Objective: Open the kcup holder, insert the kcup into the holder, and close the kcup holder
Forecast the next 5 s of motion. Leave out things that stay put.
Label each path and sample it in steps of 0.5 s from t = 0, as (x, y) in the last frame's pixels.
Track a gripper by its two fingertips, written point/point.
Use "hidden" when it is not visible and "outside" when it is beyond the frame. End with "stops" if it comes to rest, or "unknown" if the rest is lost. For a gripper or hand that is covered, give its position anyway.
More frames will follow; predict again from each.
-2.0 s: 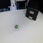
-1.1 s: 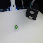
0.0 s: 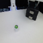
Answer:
black k-cup holder drawer with silver handle: (32, 11) (32, 11) (32, 11) (32, 11) (32, 11) (32, 11) (32, 12) (32, 14) (31, 15) (31, 16) (31, 17)
robot gripper with teal finger pads: (29, 7)/(35, 8) (30, 9)/(35, 10) (30, 11)/(35, 13) (29, 13)/(34, 15) (30, 13)/(34, 14) (29, 14)/(33, 16) (29, 16)/(33, 17) (28, 18)/(33, 20) (27, 20)/(32, 22) (26, 21)/(32, 24) (25, 21)/(31, 26)

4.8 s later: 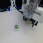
white k-cup with green lid: (16, 28) (16, 28) (16, 28) (16, 28) (16, 28) hidden hidden hidden hidden (18, 26) (22, 18)
robot gripper with teal finger pads: (26, 21)/(32, 26) (24, 20)/(29, 26) (23, 19)/(26, 26) (21, 19)/(23, 27) (18, 21)/(20, 28) (17, 23)/(18, 30) (17, 25)/(17, 30) (16, 26)/(16, 30) (16, 26)/(16, 29) (18, 24)/(18, 27) (22, 15)/(23, 18)

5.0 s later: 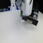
white k-cup with green lid: (22, 18) (27, 13) (31, 10) (33, 10) (33, 11) (33, 11) (33, 11) (33, 11) (32, 12) (32, 12) (32, 12)
robot gripper with teal finger pads: (22, 15)/(23, 18) (26, 10)/(28, 12) (30, 7)/(33, 9) (32, 7)/(35, 8) (32, 8)/(35, 9) (32, 8)/(35, 10) (32, 8)/(35, 9) (31, 8)/(35, 9) (31, 9)/(34, 10) (31, 9)/(34, 10) (31, 9)/(34, 11)

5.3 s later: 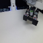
white k-cup with green lid: (32, 13) (32, 14) (31, 14) (31, 14) (31, 14) (31, 14) hidden hidden hidden hidden hidden
black k-cup holder drawer with silver handle: (31, 17) (31, 17) (31, 17) (31, 17) (31, 17) (31, 17) (31, 17) (31, 17) (31, 16) (32, 15) (32, 13)
robot gripper with teal finger pads: (30, 10)/(33, 12) (30, 12)/(33, 14) (30, 11)/(35, 13) (29, 10)/(36, 12) (27, 12)/(34, 15) (26, 16)/(33, 19) (26, 20)/(34, 24) (27, 22)/(35, 25) (28, 22)/(35, 24) (30, 20)/(37, 22) (32, 18)/(38, 19)

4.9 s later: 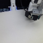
black k-cup holder drawer with silver handle: (32, 14) (32, 12) (32, 12) (32, 12) (32, 12) stops
robot gripper with teal finger pads: (32, 18)/(38, 19) (33, 16)/(38, 17) (34, 17)/(37, 17) (35, 17)/(38, 17) (36, 17)/(38, 17) (37, 16)/(38, 16) (36, 17)/(39, 17) (36, 17)/(41, 17) (35, 17)/(40, 16) (33, 16)/(38, 15) (32, 15)/(36, 14)

